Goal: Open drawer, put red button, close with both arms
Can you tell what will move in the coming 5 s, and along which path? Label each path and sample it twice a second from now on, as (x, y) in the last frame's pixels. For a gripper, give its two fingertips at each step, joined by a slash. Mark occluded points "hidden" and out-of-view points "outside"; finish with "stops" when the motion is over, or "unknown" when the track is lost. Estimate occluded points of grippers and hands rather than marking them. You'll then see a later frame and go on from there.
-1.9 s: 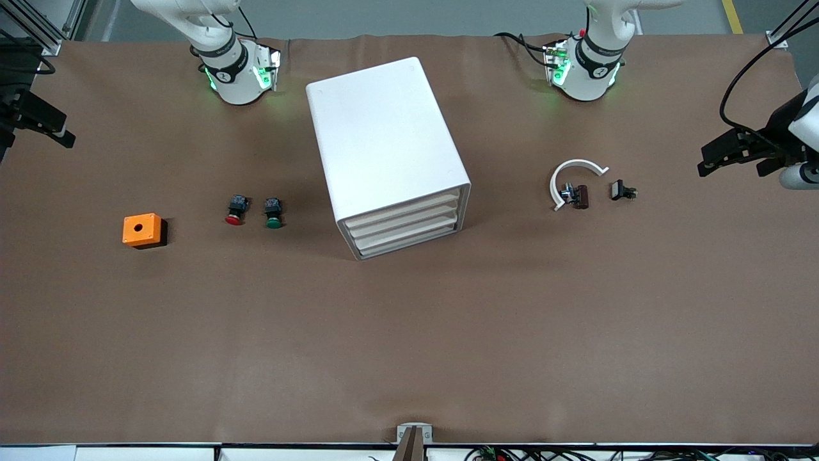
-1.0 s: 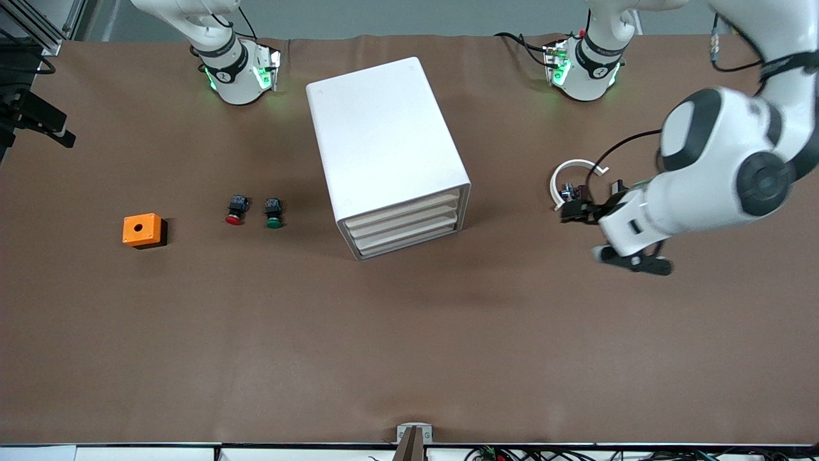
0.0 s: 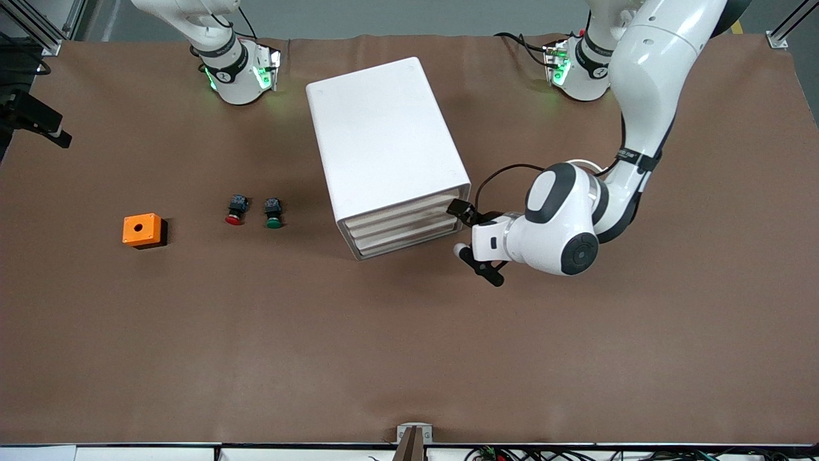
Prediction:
white drawer: (389, 158) (389, 158) (389, 158) (389, 158) (389, 158) (389, 158) (394, 172) (399, 188) (405, 206) (411, 221) (412, 229)
robot's left gripper: (449, 209)/(474, 231) (441, 206)/(457, 234) (439, 208)/(447, 238) (433, 207)/(440, 236) (430, 208)/(435, 232) (428, 215)/(429, 220) (432, 222)/(433, 226) (440, 237)/(441, 240) (448, 255)/(449, 259) (457, 268)/(458, 272) (461, 276)/(463, 279)
robot's right gripper: (11, 142)/(68, 143) (11, 142)/(68, 143) (11, 142)/(67, 144) (47, 182)/(96, 181) (77, 206)/(122, 206) (139, 221)/(177, 220) (194, 211)/(228, 208) (210, 205)/(242, 205) (212, 207)/(241, 210) (227, 204)/(256, 208) (241, 205)/(259, 206)

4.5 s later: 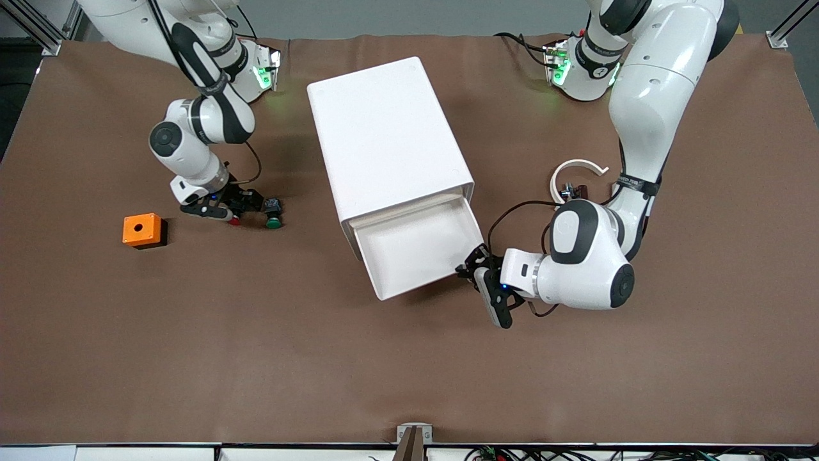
red push button: (237, 210) (235, 210) (234, 210) (234, 210) (257, 211) (281, 211) (320, 214) (361, 228) (400, 240) (410, 251) (416, 259)
white drawer: (411, 222) (413, 229) (414, 237) (416, 245) stops
robot's left gripper: (457, 269)/(458, 272) (462, 276)/(463, 279) (467, 282)/(468, 285) (488, 294)/(495, 306) (489, 287)/(509, 319) (515, 289)/(541, 325) (553, 276)/(586, 311) (580, 270)/(625, 291) (613, 246)/(663, 259) (647, 238)/(701, 247) (664, 231)/(719, 237)
robot's right gripper: (229, 203)/(257, 207) (241, 205)/(258, 207) (238, 202)/(251, 204) (233, 200)/(247, 201) (228, 202)/(244, 201) (272, 193)/(291, 190) (325, 199)/(344, 204) (367, 214)/(382, 226) (412, 228)/(424, 241) (421, 241)/(433, 254) (425, 248)/(436, 261)

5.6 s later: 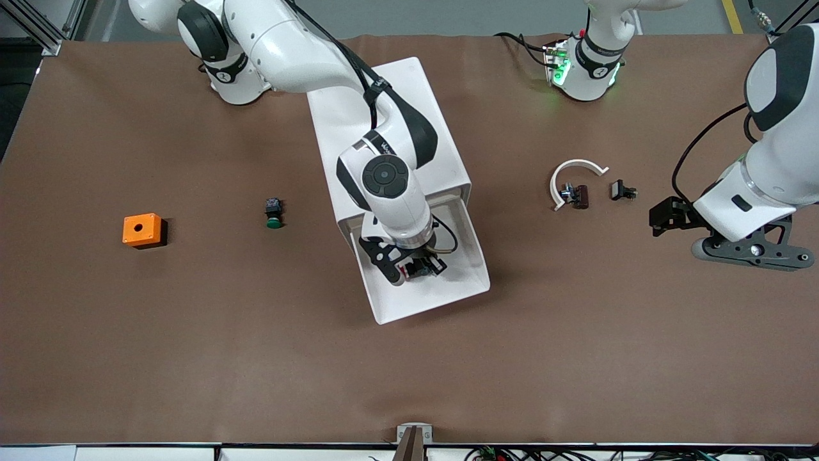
red push button: (416, 268) (417, 269) (417, 269) (417, 269) (417, 269) (417, 269) (417, 269) (417, 269) (415, 262) (407, 242) (400, 226)
white drawer: (416, 245) (416, 245) (416, 245) (416, 245) (416, 245) (416, 245) (416, 245) (415, 244) (413, 237) (406, 217) (400, 199)
robot's left gripper: (656, 232)/(710, 240) (652, 234)/(706, 242) (608, 258)/(656, 268) (562, 282)/(604, 290) (513, 312)/(551, 311) (487, 330)/(523, 325) (464, 328)/(499, 325) (446, 319)/(480, 317) (434, 307)/(468, 304) (421, 285)/(454, 282) (404, 270)/(437, 266)
robot's right gripper: (423, 259)/(435, 272) (421, 245)/(447, 272) (407, 224)/(435, 253) (346, 192)/(387, 208) (278, 204)/(326, 206) (165, 221)/(219, 220) (106, 191)/(162, 189) (66, 173)/(123, 176) (39, 138)/(93, 141) (72, 137)/(126, 141) (67, 128)/(122, 132)

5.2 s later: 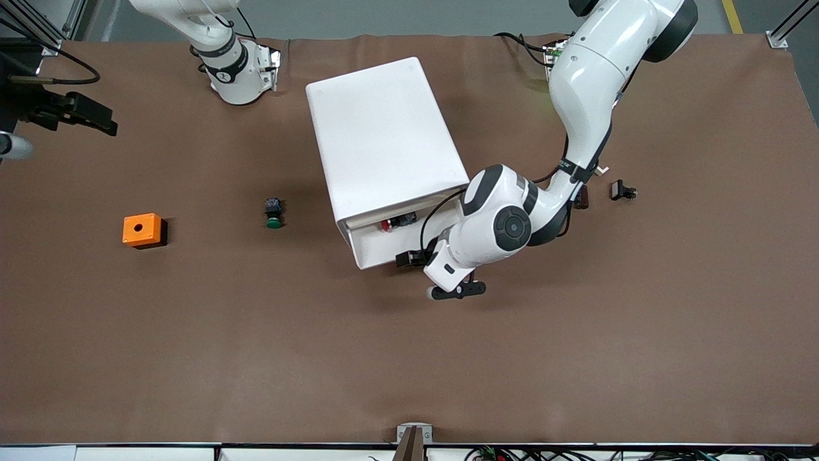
white drawer: (398, 193) (392, 170) (390, 163) stops
robot's left gripper: (400, 264)/(433, 261) (385, 247)/(419, 245) (383, 243)/(416, 242) (411, 266)/(445, 263) (480, 265)/(517, 265) (582, 240)/(626, 245) (670, 182)/(720, 184) (701, 154)/(757, 153) (717, 154)/(773, 152) (720, 153)/(777, 152) (724, 152)/(780, 151)
robot's right gripper: (61, 125)/(115, 130) (39, 129)/(93, 136) (44, 130)/(97, 137) (53, 126)/(103, 136) (51, 131)/(101, 141) (23, 134)/(74, 140) stops

